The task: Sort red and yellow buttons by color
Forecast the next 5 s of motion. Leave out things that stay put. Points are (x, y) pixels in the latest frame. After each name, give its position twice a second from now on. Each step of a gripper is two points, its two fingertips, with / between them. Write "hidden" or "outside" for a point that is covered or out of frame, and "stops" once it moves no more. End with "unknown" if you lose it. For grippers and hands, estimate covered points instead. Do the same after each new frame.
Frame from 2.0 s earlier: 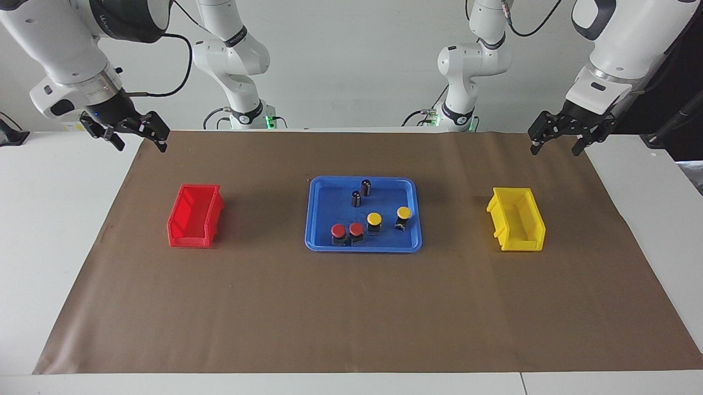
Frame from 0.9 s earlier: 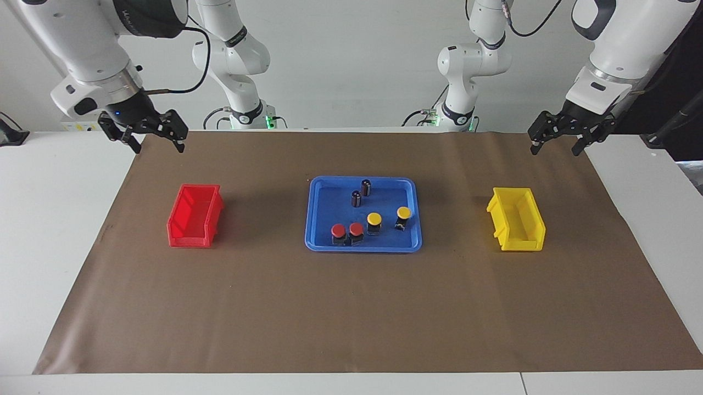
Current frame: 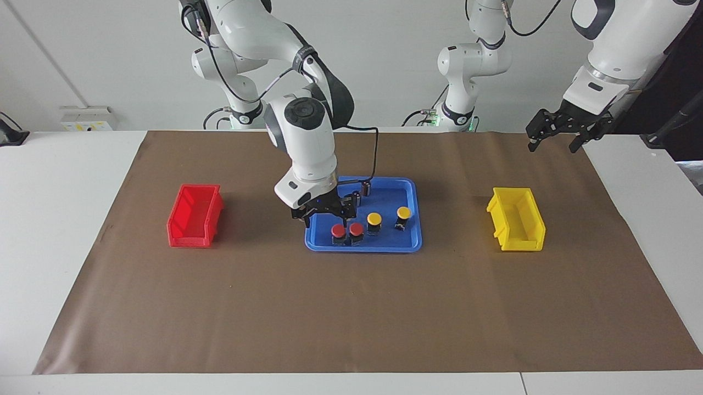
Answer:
red push button: (338, 234) (338, 234) (338, 234) (338, 234) (338, 234) (337, 234) (310, 224) (221, 192) (184, 187) (188, 195) (194, 201)
robot's left gripper: (534, 149)/(572, 149) (532, 149)/(569, 149) (531, 147)/(568, 147) (540, 147)/(576, 146) (539, 147)/(576, 146) (539, 147)/(576, 147) (514, 164)/(550, 163) (437, 181)/(469, 178) (398, 194)/(427, 191) (377, 201)/(403, 198) (395, 210)/(421, 205)
robot's right gripper: (310, 226)/(344, 226) (319, 233)/(346, 232) (327, 231)/(350, 230) (325, 232)/(347, 231) (325, 232)/(346, 231) (326, 234)/(345, 233) (314, 228)/(328, 228) (198, 180)/(214, 179) (172, 185)/(188, 184) (182, 198)/(196, 197) (189, 203)/(202, 202)

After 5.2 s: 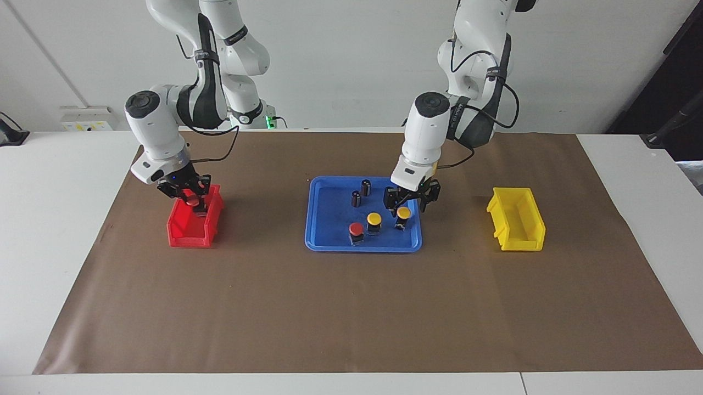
yellow push button: (402, 218) (402, 218) (402, 218) (450, 207) (507, 193) (524, 192) (519, 199) (514, 206) stops
robot's left gripper: (395, 216)/(421, 211) (392, 220)/(418, 215) (398, 220)/(411, 218) (406, 207)/(419, 203) (500, 182)/(516, 180) (518, 201)/(532, 200) (511, 205)/(524, 204) (511, 205)/(524, 204) (510, 206)/(528, 205) (514, 208)/(544, 206) (529, 202)/(562, 200)
robot's right gripper: (188, 204)/(202, 202) (184, 204)/(202, 202) (171, 192)/(193, 190) (205, 193)/(230, 190) (310, 215)/(335, 215) (344, 236)/(367, 235) stops

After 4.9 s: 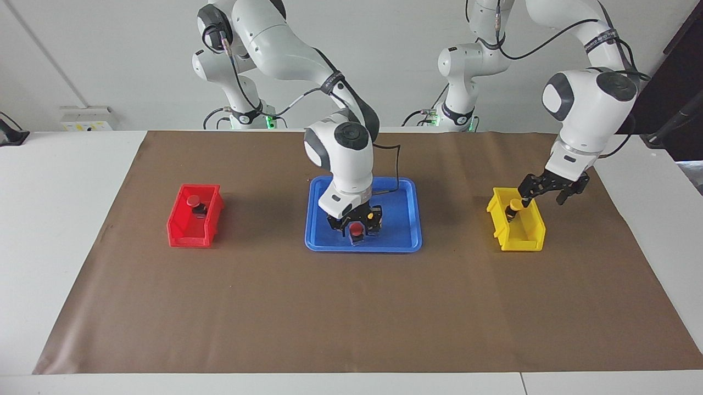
red push button: (356, 234) (355, 234) (338, 223) (236, 209) (188, 215) (187, 218) (189, 218) (192, 220) stops
yellow push button: (373, 224) (373, 224) (373, 224) (373, 224) (373, 224) (379, 222) (389, 217) (464, 214) (518, 222) (530, 222) (525, 224)
robot's left gripper: (527, 205)/(559, 203) (545, 166)/(582, 166) (519, 174)/(555, 174) (382, 202)/(413, 200) (364, 223)/(393, 218) (369, 225)/(386, 221) (375, 221)/(388, 217) (466, 210)/(481, 207) (526, 220)/(540, 217) (531, 221)/(544, 217) (524, 225)/(537, 222)
robot's right gripper: (345, 235)/(365, 234) (348, 235)/(362, 234) (331, 224)/(346, 224) (196, 196)/(213, 194) (177, 217)/(193, 215) (180, 219)/(195, 217) (177, 220)/(192, 217) (182, 221)/(197, 219) (186, 222)/(200, 220) (181, 219)/(202, 216) (153, 191)/(189, 186)

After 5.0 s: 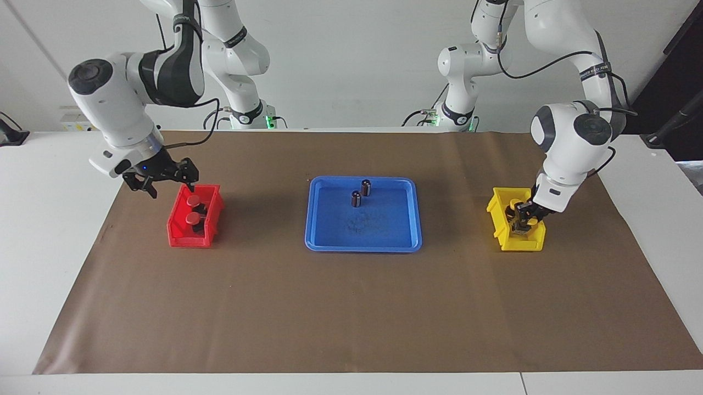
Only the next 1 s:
robot's left gripper: (524, 224)/(537, 221) (521, 228)/(541, 223) (533, 193)/(567, 190)
robot's right gripper: (157, 196)/(191, 191) (124, 148)/(165, 146) (113, 148)/(153, 147)

